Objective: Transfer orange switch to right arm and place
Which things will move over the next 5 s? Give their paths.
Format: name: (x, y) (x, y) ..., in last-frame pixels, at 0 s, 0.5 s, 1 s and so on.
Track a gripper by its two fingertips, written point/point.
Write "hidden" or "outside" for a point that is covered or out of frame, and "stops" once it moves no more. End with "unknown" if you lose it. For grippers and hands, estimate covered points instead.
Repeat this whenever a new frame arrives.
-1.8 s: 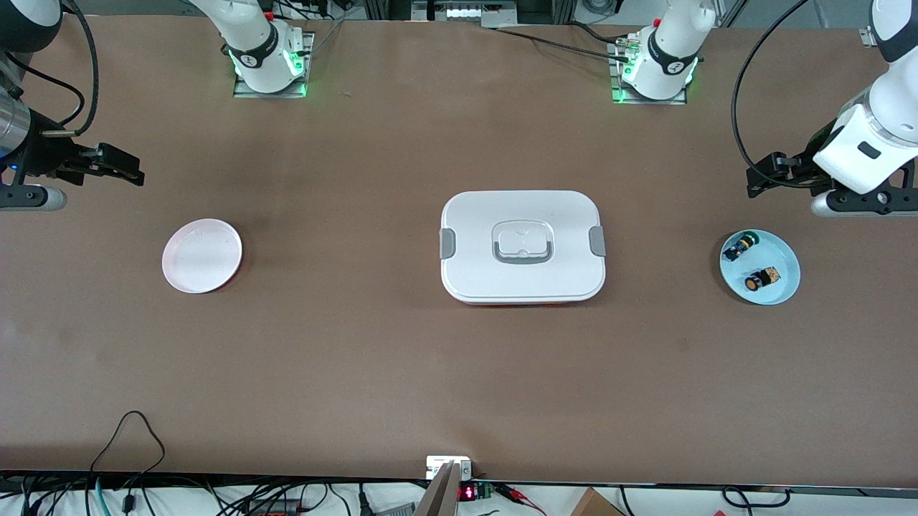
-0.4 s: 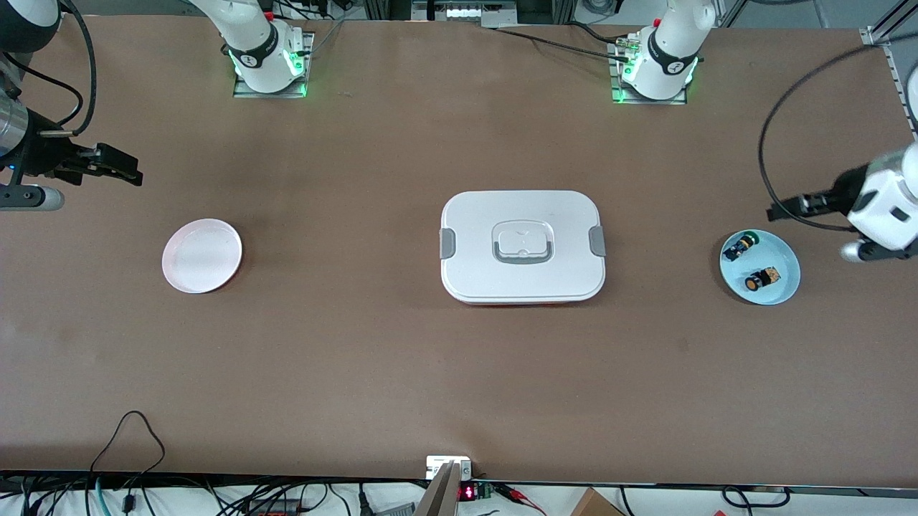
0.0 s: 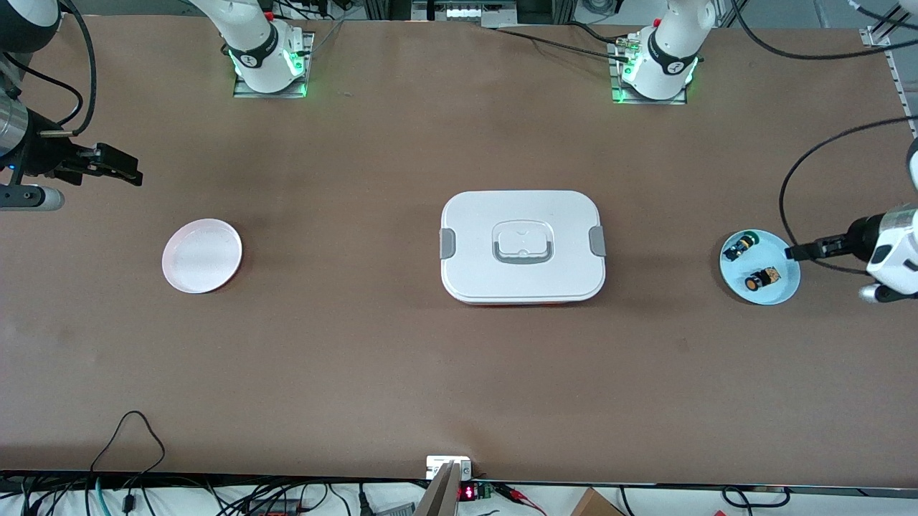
orange and black switch: (762, 278) (762, 278) (762, 278) (762, 278) (762, 278) (762, 273) (751, 256) (687, 238) (621, 221) (539, 218) (482, 215)
robot's left gripper: (786, 255)/(828, 246) (756, 277)/(793, 270) (744, 277)/(777, 269) (744, 283)/(777, 274) (746, 287)/(773, 281) (746, 281)/(773, 277) (743, 257)/(771, 255) (674, 233)/(699, 240) (612, 211)/(625, 229) (522, 202)/(532, 238) (461, 199)/(468, 241)
robot's right gripper: (84, 180)/(139, 180) (84, 180)/(139, 180) (85, 180)/(139, 180) (85, 180)/(139, 180) (85, 180)/(139, 180) (85, 180)/(139, 180) (85, 180)/(139, 180) (92, 180)/(146, 180) (123, 184)/(175, 180) (148, 181)/(195, 174) (173, 183)/(213, 175)

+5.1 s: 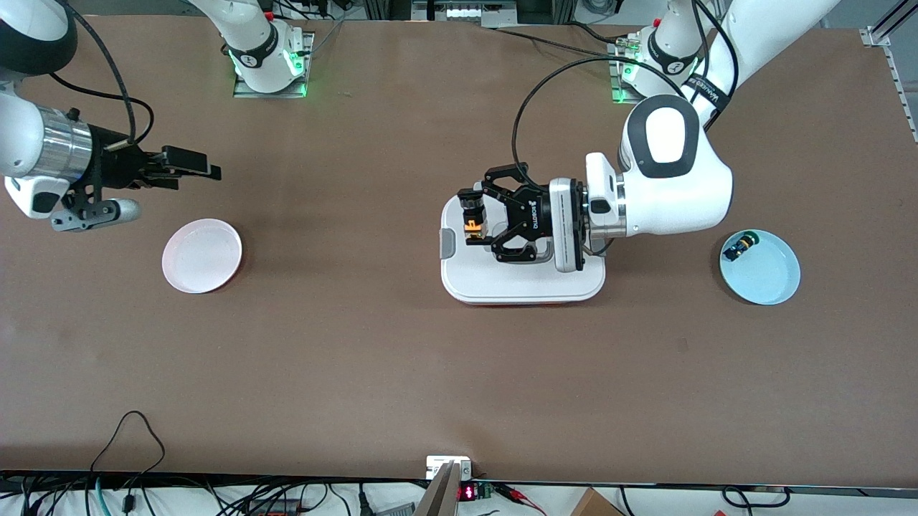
orange and black switch: (472, 215) (469, 211) (469, 210) (469, 209) (468, 208) (467, 207) (463, 205) (458, 201) (453, 196) stops
robot's left gripper: (458, 196)/(465, 239) (456, 191)/(461, 234) (456, 191)/(461, 232) (456, 190)/(461, 232) (455, 190)/(461, 231) (455, 189)/(460, 231) (447, 182)/(452, 224) (445, 180)/(450, 222) (438, 173)/(442, 215) stops
robot's right gripper: (180, 183)/(219, 175) (233, 180)/(267, 166) (280, 179)/(297, 168) (321, 168)/(320, 168) (376, 158)/(378, 166) (417, 174)/(414, 197) (447, 179)/(444, 204) (452, 182)/(447, 209) (454, 180)/(450, 207) (461, 183)/(459, 200) (463, 186)/(462, 196)

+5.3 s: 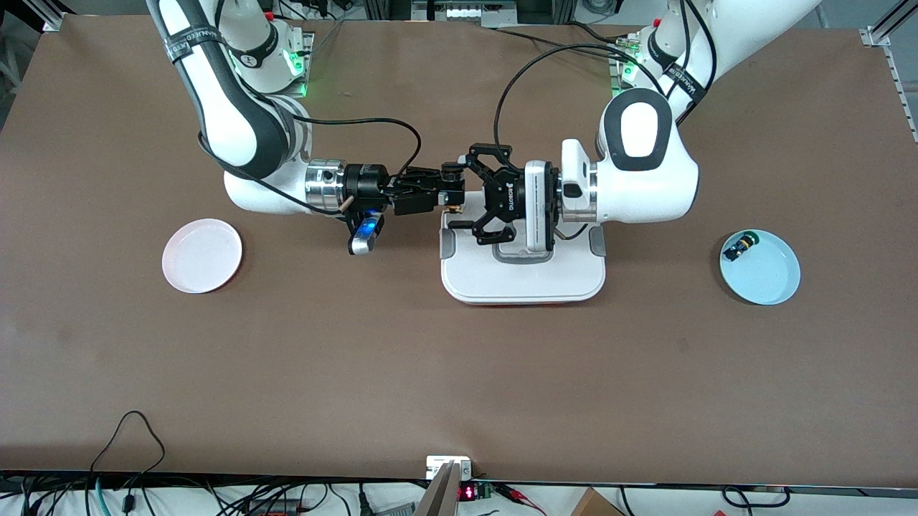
orange and black switch: (453, 191) (433, 191) (359, 188) (312, 171) (273, 168) (244, 196) (214, 224) (192, 246) (196, 251) (200, 252) (205, 247)
robot's left gripper: (443, 169)/(448, 223) (480, 167)/(479, 223) (534, 154)/(527, 209) (582, 142)/(580, 189) (650, 153)/(675, 187) (703, 187)/(747, 213) (728, 186)/(781, 205) (759, 220)/(819, 216) (771, 191)/(831, 189) (766, 195)/(826, 194) (764, 195)/(824, 195)
robot's right gripper: (465, 184)/(464, 194) (447, 183)/(446, 191) (365, 180)/(364, 186) (321, 166)/(325, 163) (266, 168)/(274, 154) (205, 207)/(215, 190) (186, 244)/(194, 226) (185, 256)/(191, 239) (189, 263)/(195, 247) (196, 262)/(202, 246) (202, 259)/(210, 240)

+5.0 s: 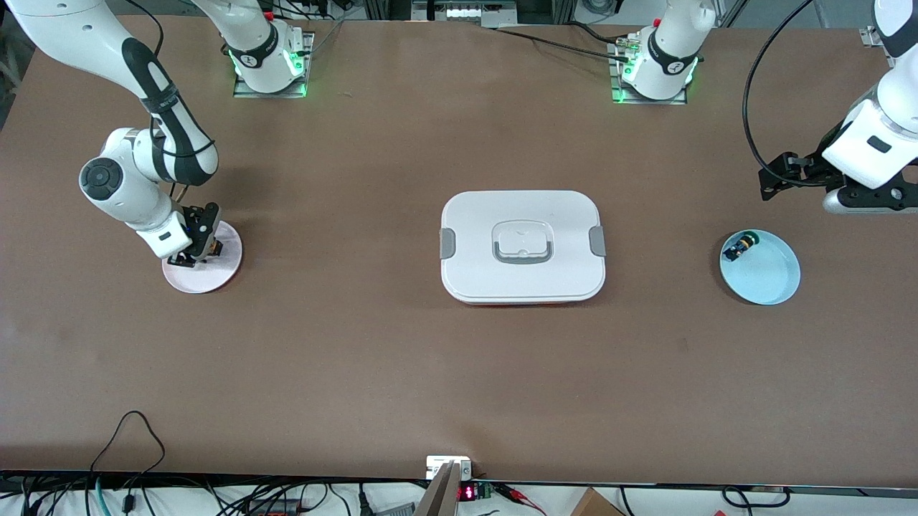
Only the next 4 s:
robot's right gripper: (202, 259)/(210, 240) (179, 277)/(200, 242) (172, 268)/(203, 237) (192, 247)/(228, 228) (199, 216)/(243, 202) (122, 212)/(176, 202) (87, 196)/(142, 194) (95, 187)/(149, 184) (83, 177)/(139, 174)

